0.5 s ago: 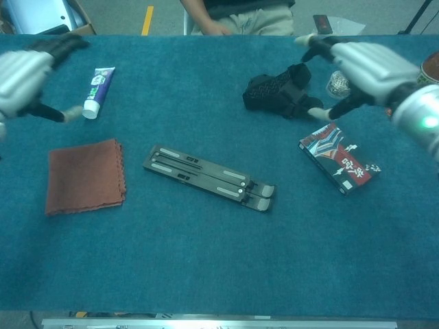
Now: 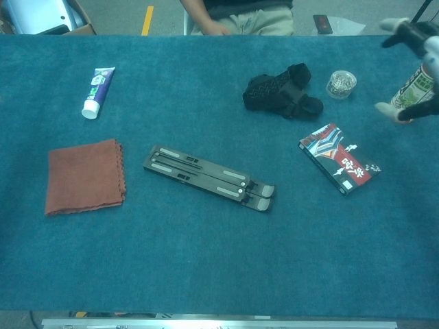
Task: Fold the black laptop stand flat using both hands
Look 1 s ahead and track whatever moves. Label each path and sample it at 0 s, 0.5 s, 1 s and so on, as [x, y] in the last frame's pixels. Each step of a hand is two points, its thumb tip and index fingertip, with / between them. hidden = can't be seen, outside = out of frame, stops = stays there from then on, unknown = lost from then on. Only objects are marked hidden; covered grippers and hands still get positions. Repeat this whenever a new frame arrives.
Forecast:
right robot hand: [377, 106]/[381, 24] [417, 111]/[431, 31] [425, 112]/[438, 33]

